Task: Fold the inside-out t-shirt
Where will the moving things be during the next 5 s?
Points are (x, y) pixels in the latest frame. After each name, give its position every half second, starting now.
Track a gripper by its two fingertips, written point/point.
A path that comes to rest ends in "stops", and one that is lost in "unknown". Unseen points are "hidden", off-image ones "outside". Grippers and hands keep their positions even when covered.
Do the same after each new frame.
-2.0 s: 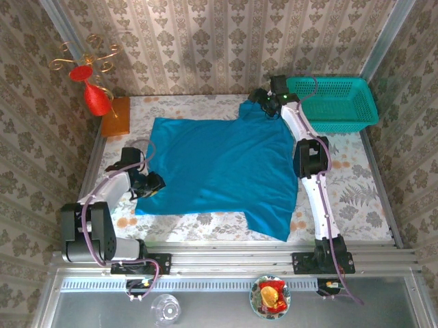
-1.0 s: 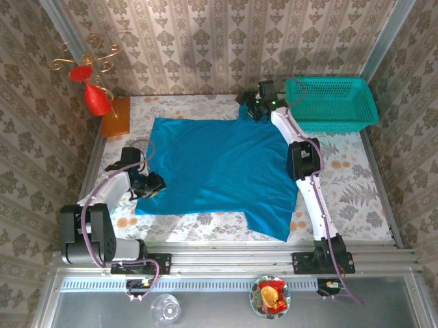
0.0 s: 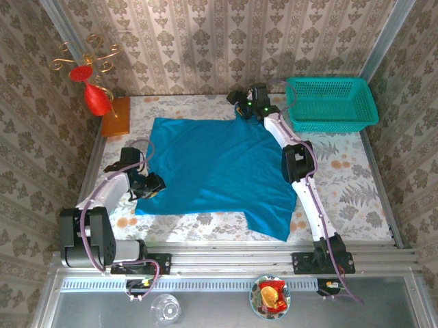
robot's left gripper: (157, 192)/(163, 188) (155, 192)/(161, 188) (152, 190)/(157, 187) (135, 208)/(141, 203) (136, 216)/(141, 210) (136, 219)/(140, 213) (137, 216)/(139, 213) (139, 210)/(139, 210) (139, 205)/(140, 204) (139, 204)/(139, 203) (137, 208)/(137, 207)
robot's right gripper: (228, 99)/(237, 108) (224, 99)/(233, 107) (234, 99)/(247, 107) (252, 157)/(266, 164) (257, 170)/(272, 177) (258, 173)/(273, 180) (261, 180)/(276, 187) (268, 194)/(284, 201) (282, 224)/(294, 230) (282, 236)/(291, 239) (287, 235)/(287, 236)

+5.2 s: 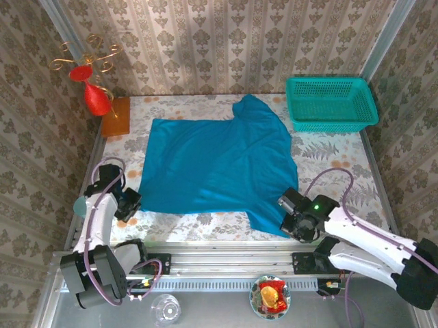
blue t-shirt: (225, 167) (224, 164) (223, 154) (223, 152) (223, 150) (223, 150) (223, 150) (223, 150) (228, 162) (229, 173) (229, 173)
robot's left gripper: (136, 209)/(137, 208) (136, 207)/(137, 206) (136, 191)/(136, 190) (140, 178)/(140, 178) (142, 170)/(142, 170) (137, 167)/(142, 163) (152, 181)/(156, 178) (148, 182)/(152, 178) (149, 196)/(153, 191) (149, 201)/(154, 196) (156, 181)/(161, 177)
robot's right gripper: (289, 233)/(290, 234) (289, 203)/(289, 203) (284, 163)/(285, 163) (280, 155)/(280, 156) (285, 152)/(286, 152) (280, 145)/(292, 150) (274, 164)/(289, 170) (277, 166)/(294, 176) (286, 177)/(303, 190) (293, 182)/(309, 193) (262, 198)/(275, 203)

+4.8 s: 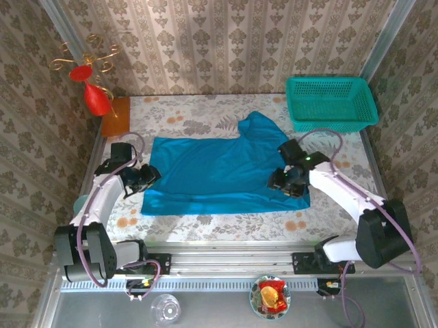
robot's right gripper: (272, 187)/(286, 192) (258, 197)/(271, 203) (255, 191)/(267, 198) (269, 196)/(288, 206) (277, 196)/(295, 207) (261, 192)/(273, 200) (260, 186)/(268, 192) (248, 163)/(258, 169) (268, 181)/(282, 190) (258, 163)/(270, 173) (262, 165)/(277, 174)

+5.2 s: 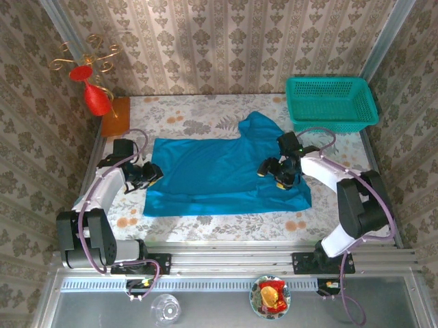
robot's left gripper: (156, 180)/(161, 176) (156, 180)/(161, 176) (157, 179)/(163, 176) (157, 180)/(163, 176) (157, 182)/(163, 179) (157, 186)/(162, 182) (156, 193)/(162, 190) (155, 197)/(161, 193) (157, 199)/(161, 196) (152, 206)/(155, 203) (147, 181)/(152, 177)
robot's right gripper: (261, 175)/(277, 184) (251, 165)/(266, 176) (262, 167)/(277, 175) (279, 175)/(296, 184) (282, 184)/(299, 194) (286, 185)/(302, 197) (287, 189)/(304, 201) (292, 186)/(306, 200) (277, 183)/(291, 196) (275, 191)/(288, 204) (270, 180)/(285, 190)

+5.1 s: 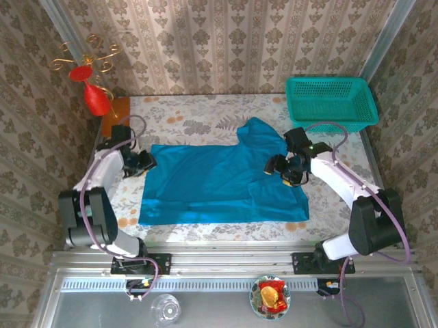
robot's left gripper: (149, 169)/(154, 166) (152, 143)/(157, 142) (151, 144)/(156, 143) (153, 148)/(157, 147) (150, 148)/(156, 147) (149, 147)/(156, 147) (149, 146)/(155, 146) (149, 147)/(154, 147) (153, 147)/(153, 147) stops
robot's right gripper: (268, 172)/(284, 181) (267, 163)/(283, 170) (266, 161)/(283, 168) (266, 159)/(282, 166) (264, 157)/(281, 162) (264, 157)/(281, 162) (264, 157)/(281, 162) (264, 157)/(281, 162) (264, 148)/(279, 150) (264, 126)/(272, 124) (262, 124)/(269, 122)

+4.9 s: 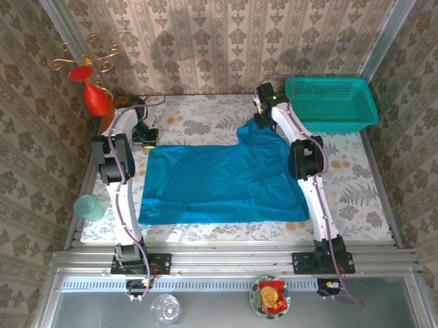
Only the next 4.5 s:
blue t-shirt: (227, 180) (227, 180) (226, 178) (223, 183) (223, 190) (224, 193) stops
robot's left gripper: (153, 147)/(153, 147) (152, 147)/(153, 147) (146, 141)/(147, 141) (143, 147)/(143, 147) (142, 170)/(142, 170) (137, 189)/(143, 184) (152, 172)/(158, 169) (159, 180)/(166, 178) (156, 180)/(162, 177) (144, 190)/(152, 186)
robot's right gripper: (262, 125)/(269, 122) (267, 123)/(267, 123) (274, 116)/(275, 116) (285, 138)/(285, 138) (288, 168)/(288, 168) (286, 187)/(293, 187) (266, 170)/(277, 170) (260, 175)/(262, 175) (259, 198)/(259, 198) (262, 203)/(263, 203)

